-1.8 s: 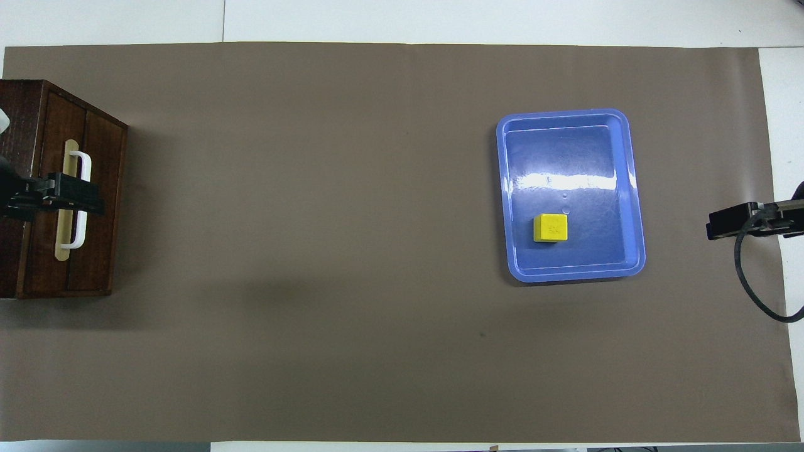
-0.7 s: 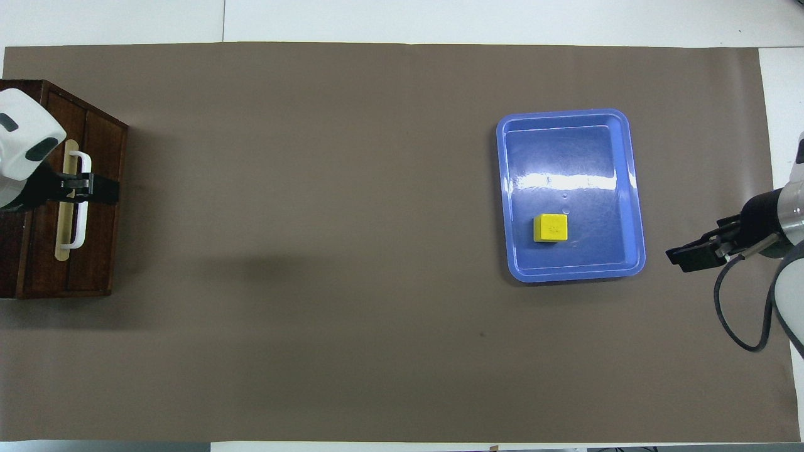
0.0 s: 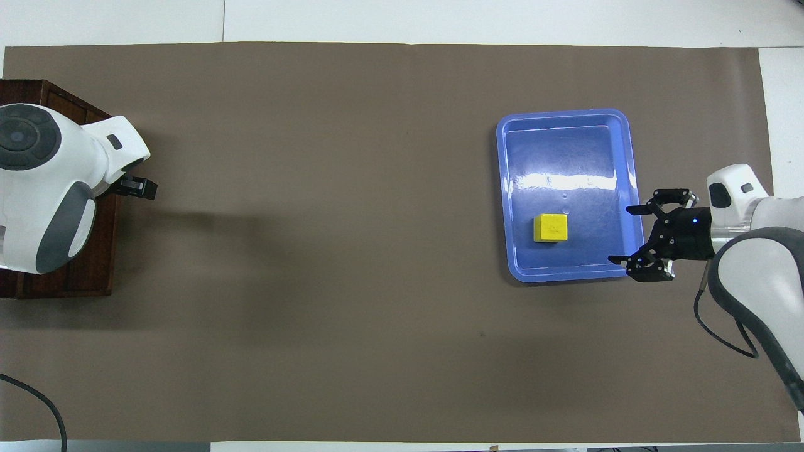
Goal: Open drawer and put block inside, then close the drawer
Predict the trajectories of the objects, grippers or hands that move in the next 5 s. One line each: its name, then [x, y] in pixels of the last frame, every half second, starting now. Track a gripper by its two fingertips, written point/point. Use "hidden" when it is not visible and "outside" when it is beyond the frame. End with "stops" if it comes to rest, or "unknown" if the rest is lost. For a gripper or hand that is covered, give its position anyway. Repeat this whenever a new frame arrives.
yellow block: [550, 227] [550, 227] [550, 227] [550, 227] [550, 227] [550, 225] [550, 224] [550, 219] [524, 204] [452, 204] [383, 218]
wooden drawer with white handle: [23, 196] [23, 196] [23, 196] [31, 196] [52, 196] [73, 198] [95, 199] [107, 200] stops
robot's left gripper: [139, 191]/[83, 179] [138, 194]/[82, 179] [130, 193]/[74, 177] [134, 193]/[79, 177] [202, 183]/[149, 178] [245, 188]/[194, 187] [235, 176]/[180, 180] [226, 156]/[170, 182] [248, 145]/[226, 202] [260, 151]/[261, 209] [316, 172]/[322, 227]
robot's right gripper: [625, 211]/[610, 256] [596, 198]/[587, 245] [569, 209]/[564, 253] [562, 205]/[560, 250] [548, 204]/[547, 249] [550, 204]/[549, 248] [550, 206]/[548, 242] [549, 204]/[548, 230] [522, 190]/[522, 218] [448, 189]/[449, 220] [380, 202]/[381, 234]

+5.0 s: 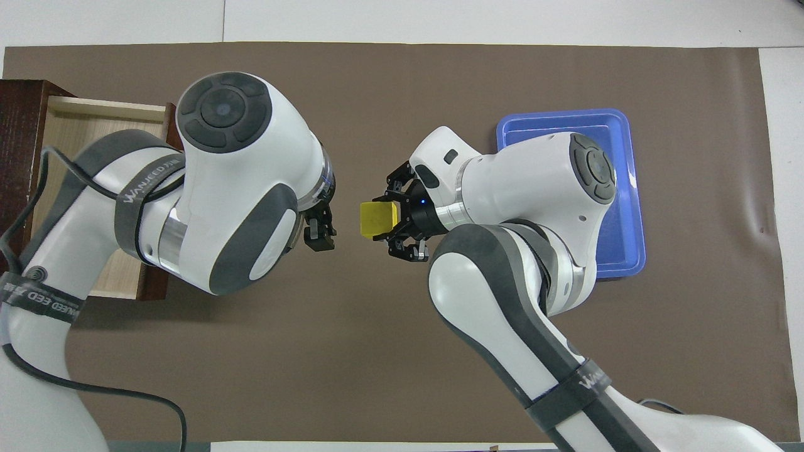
yellow block: [378, 218] [373, 218] [373, 217] [373, 217] [357, 214] [282, 199] [168, 187] [135, 206] [117, 217] [122, 216] [112, 215]
robot's left gripper: [321, 174]/[327, 229] [346, 190]/[350, 245] [351, 200]/[355, 243] [353, 204]/[356, 235] [354, 206]/[357, 237] [276, 179]/[276, 212] [109, 164]/[106, 198] [95, 186]/[91, 217] [95, 180]/[87, 229] [175, 168]/[164, 224] [180, 184]/[169, 235]
robot's right gripper: [378, 203]/[379, 235] [367, 203]/[368, 235] [367, 201]/[368, 233] [367, 202]/[367, 234] [369, 190]/[368, 238] [372, 185]/[370, 241] [437, 165]/[433, 219] [558, 142]/[549, 192] [637, 144]/[618, 194] [718, 186]/[671, 222] [750, 220]/[685, 228]

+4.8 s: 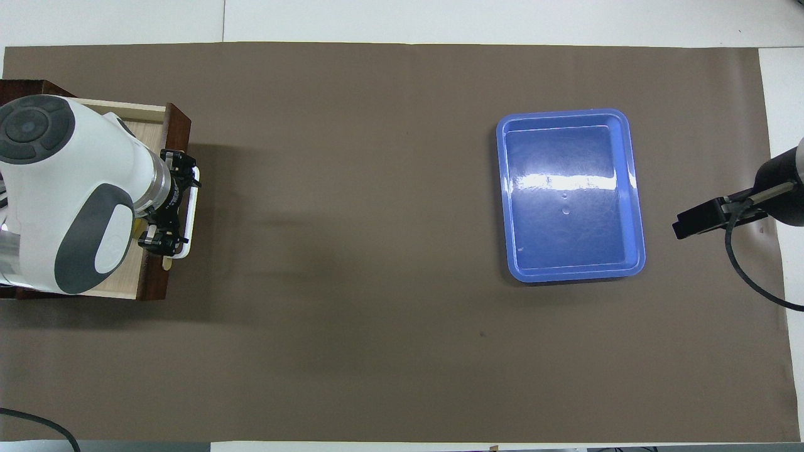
yellow block: [122, 216] [93, 214] [71, 213] [68, 212] hidden hidden hidden hidden hidden hidden hidden
wooden drawer with white handle: [107, 200] [84, 198] [69, 197] [69, 197] [59, 197] [42, 196] [26, 196] stops
robot's left gripper: [194, 186]/[183, 237] [156, 179]/[144, 230] [71, 168]/[60, 222] [80, 158]/[66, 213] [137, 170]/[124, 220] [91, 170]/[81, 221] [64, 172]/[51, 223] [56, 162]/[29, 215] [89, 199]/[27, 228] [105, 221]/[39, 231] [105, 223]/[37, 224]
robot's right gripper: [741, 216]/[680, 230] [768, 217]/[700, 228] [775, 215]/[707, 228] [773, 192]/[705, 202] [757, 194]/[693, 199] stops

